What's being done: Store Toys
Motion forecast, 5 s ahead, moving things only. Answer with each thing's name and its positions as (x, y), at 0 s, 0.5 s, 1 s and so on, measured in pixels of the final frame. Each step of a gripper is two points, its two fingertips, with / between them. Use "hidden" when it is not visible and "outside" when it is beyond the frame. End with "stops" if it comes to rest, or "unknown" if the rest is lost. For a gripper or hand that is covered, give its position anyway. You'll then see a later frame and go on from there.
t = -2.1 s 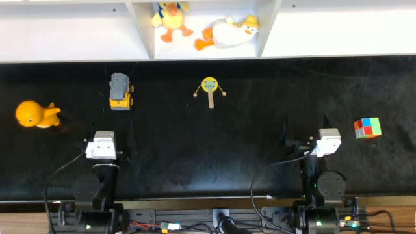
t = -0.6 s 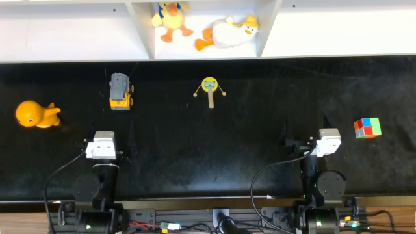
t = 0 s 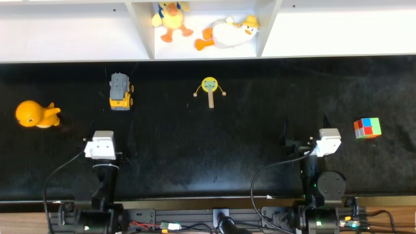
robot's left gripper: (96, 121)/(132, 122) (84, 122)/(121, 121) (63, 129)/(97, 118) (49, 137)/(81, 127) (27, 144)/(64, 138) outside/(37, 138) (6, 124)/(41, 124) (12, 121)/(47, 122) (8, 120)/(42, 120) (8, 120)/(40, 119) (24, 116)/(29, 116)

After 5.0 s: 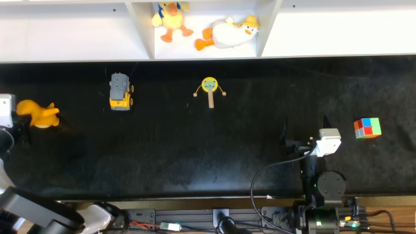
orange dinosaur toy: (37, 114) (25, 105) (23, 60) (27, 56) (30, 53) (31, 50) (28, 47) (27, 43) (30, 40) (33, 37) (35, 36)
robot's left gripper: (24, 116)/(29, 116) (15, 109)/(18, 109) (13, 66)/(16, 66) (20, 60)/(22, 59) (25, 55)/(28, 55) (23, 55)/(25, 55) (17, 50)/(20, 50) (17, 47)/(19, 46) (23, 46)/(25, 45) (27, 39)/(29, 39) (30, 36)/(33, 36)

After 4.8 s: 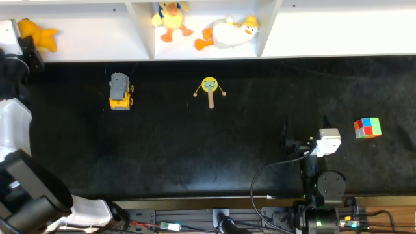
robot's left gripper: (28, 37)/(30, 37) (27, 36)/(34, 35) (13, 37)/(48, 33) (19, 44)/(53, 40) (37, 84)/(72, 79) (72, 101)/(105, 99) (104, 101)/(133, 104) (103, 97)/(132, 99) (105, 94)/(129, 95) (110, 94)/(123, 94) (107, 92)/(121, 93)

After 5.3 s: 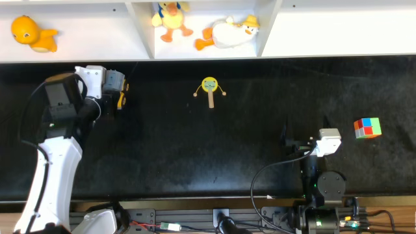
gray and yellow toy truck: (114, 89) (108, 73) (107, 59) (106, 47) (106, 36) stops
robot's left gripper: (104, 93)/(118, 94) (98, 79)/(113, 78) (94, 54)/(108, 52) (94, 41)/(108, 39) (90, 40)/(112, 36) (79, 68)/(112, 64) (75, 87)/(111, 84) (76, 104)/(113, 102) (82, 121)/(117, 116) stops

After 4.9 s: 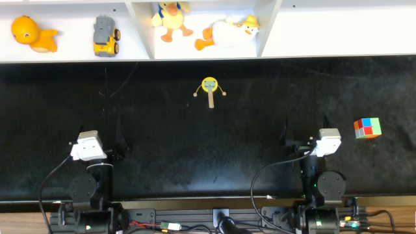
robot's right gripper: (289, 117)/(325, 116) (289, 116)/(325, 116) (282, 115)/(320, 117) (255, 108)/(293, 116) (220, 103)/(253, 111) (202, 101)/(234, 103) (200, 99)/(229, 98) (201, 101)/(229, 100) (202, 104)/(225, 101) (212, 103)/(214, 102) (219, 110)/(222, 110)

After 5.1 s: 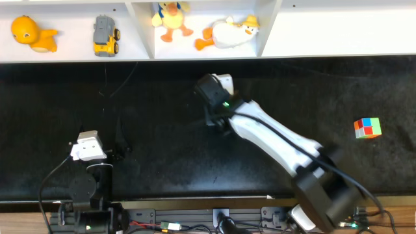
yellow rattle drum: hidden (290, 95) (302, 82) (308, 56) (302, 31) (294, 30) (289, 29) stops
robot's right gripper: (224, 112)/(226, 111) (271, 121)/(274, 121) (301, 103)/(304, 104) (307, 67)/(310, 66) (299, 45)/(302, 45) (291, 42)/(294, 41) (284, 44)/(297, 42) (280, 59)/(313, 54) (288, 104)/(324, 99) (290, 108)/(326, 104) (301, 115)/(338, 113)

